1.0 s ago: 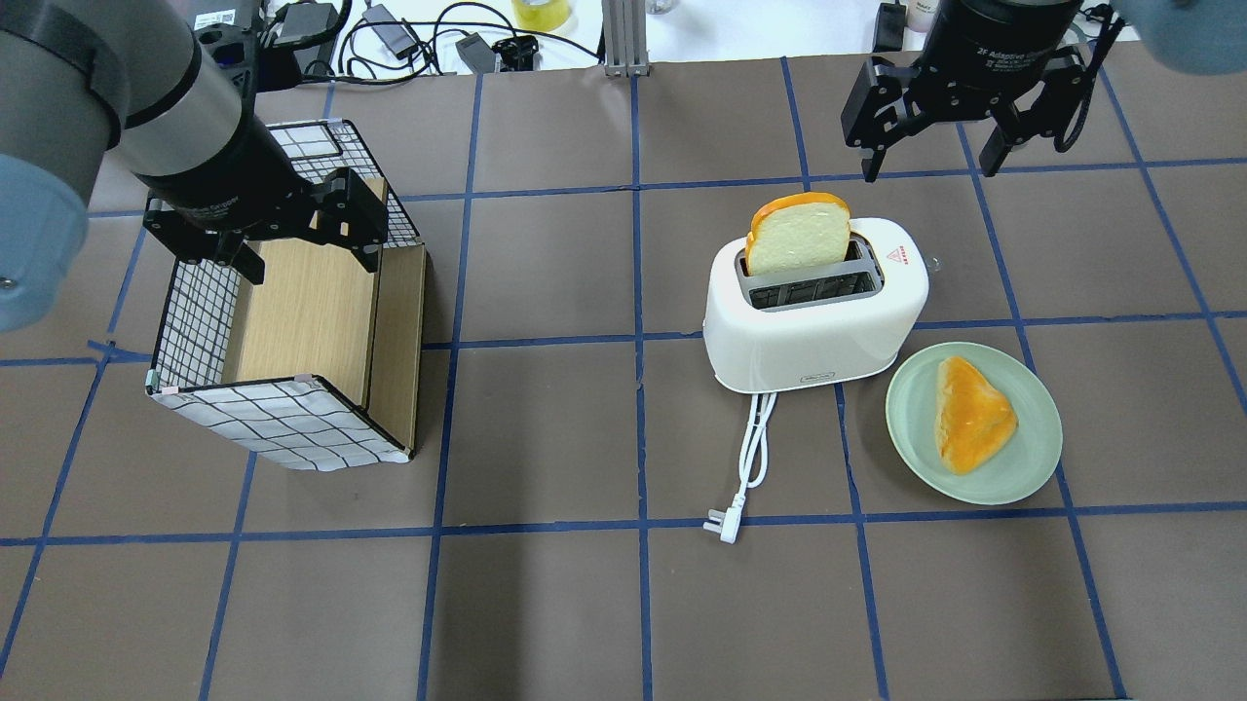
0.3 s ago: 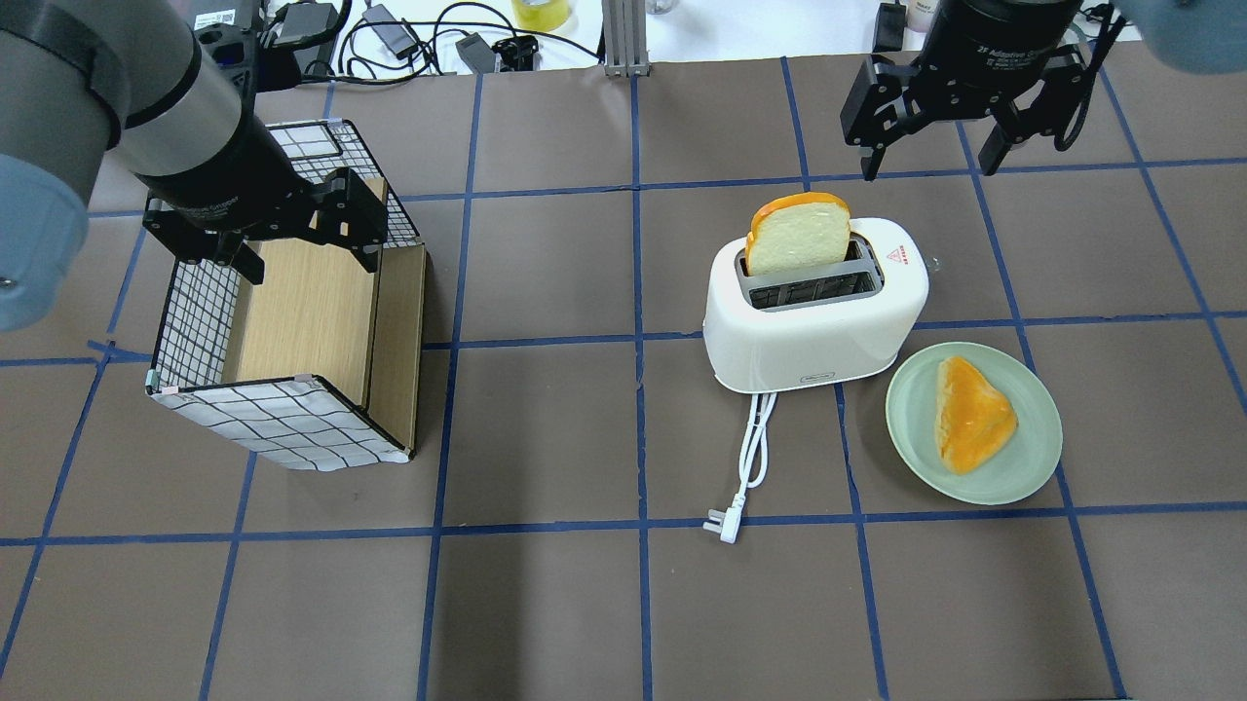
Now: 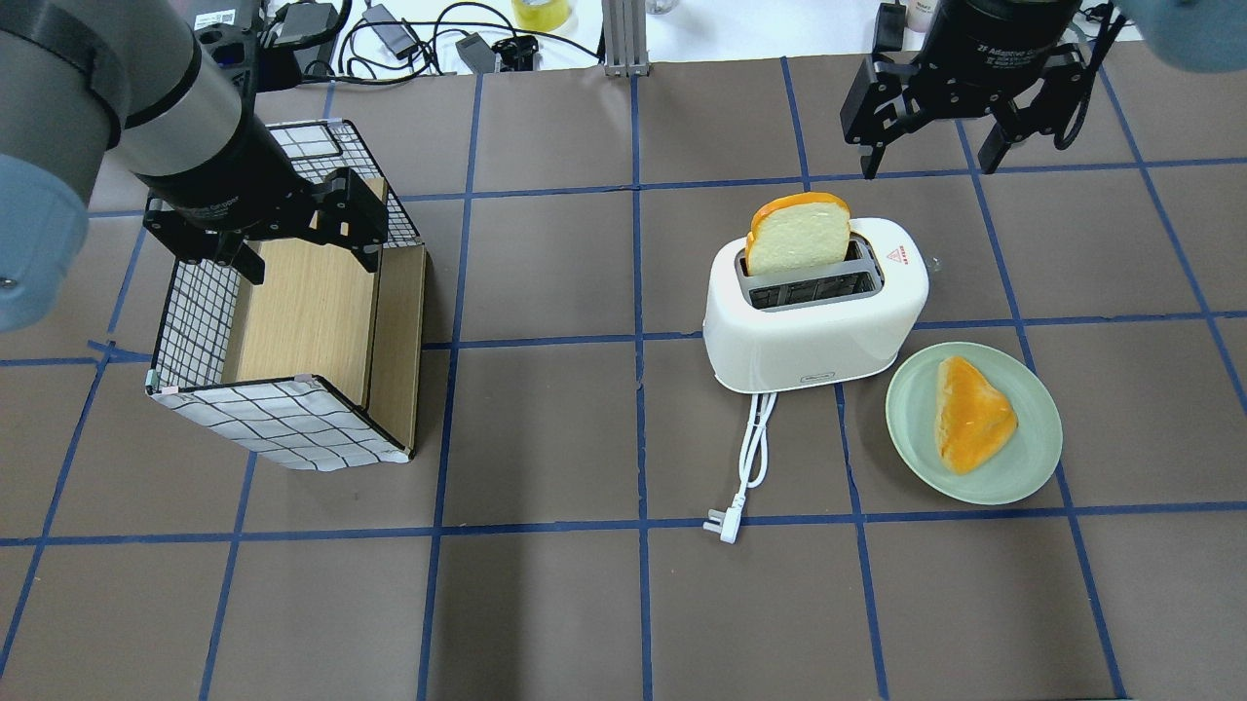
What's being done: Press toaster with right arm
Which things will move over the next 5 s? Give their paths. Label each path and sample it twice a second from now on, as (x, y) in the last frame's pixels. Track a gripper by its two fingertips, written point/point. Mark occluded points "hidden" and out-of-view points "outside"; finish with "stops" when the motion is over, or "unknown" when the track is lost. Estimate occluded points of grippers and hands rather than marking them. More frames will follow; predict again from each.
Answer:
robot's right gripper: (872, 170)/(979, 166) (883, 169)/(960, 167) (914, 168)/(923, 168) (922, 161)/(923, 161) (935, 159)/(936, 159) (953, 203)/(954, 204) (943, 234)/(943, 235) (936, 243)/(936, 243) (933, 243)/(933, 243) (931, 245)/(932, 245) (927, 252)/(927, 252)

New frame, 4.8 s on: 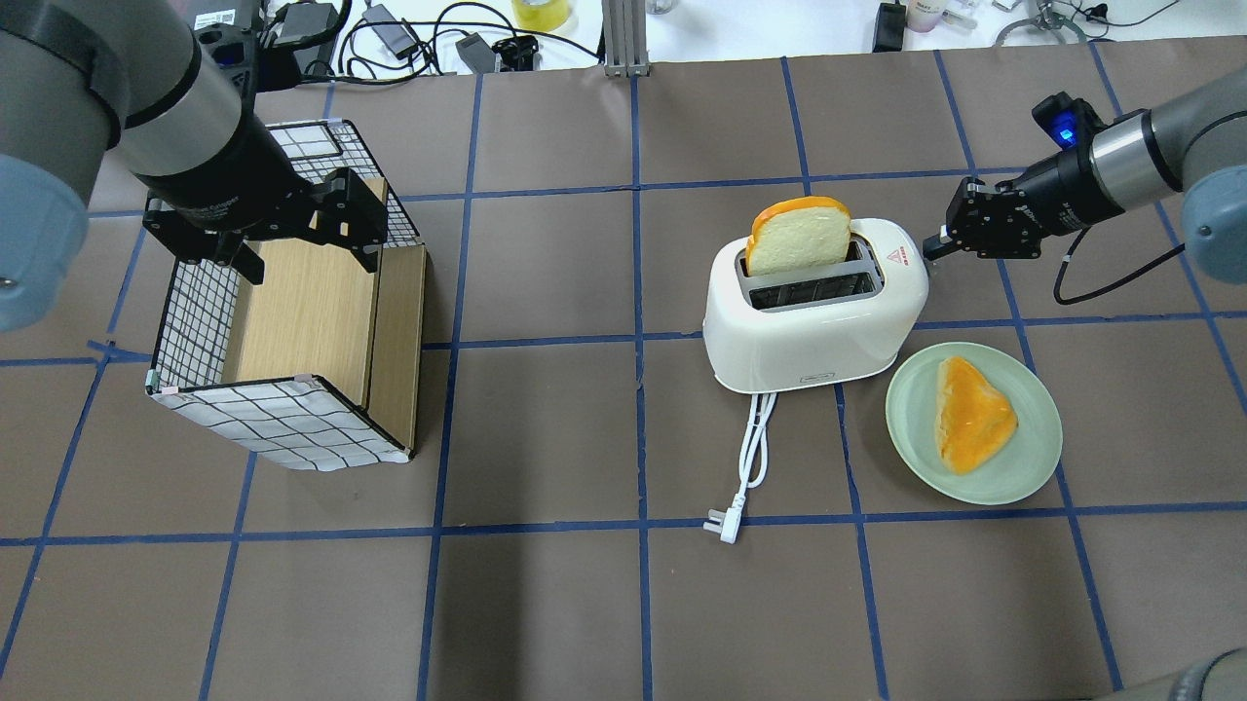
robot's right gripper: (930, 248)/(930, 248) (925, 256)/(925, 256) (923, 258)/(923, 258) (922, 259)/(922, 259) (921, 259)/(922, 259) (925, 256)/(925, 256) (955, 206)/(955, 206) (949, 170)/(949, 170) (948, 158)/(948, 158) (947, 169)/(953, 169) (910, 168)/(995, 169)

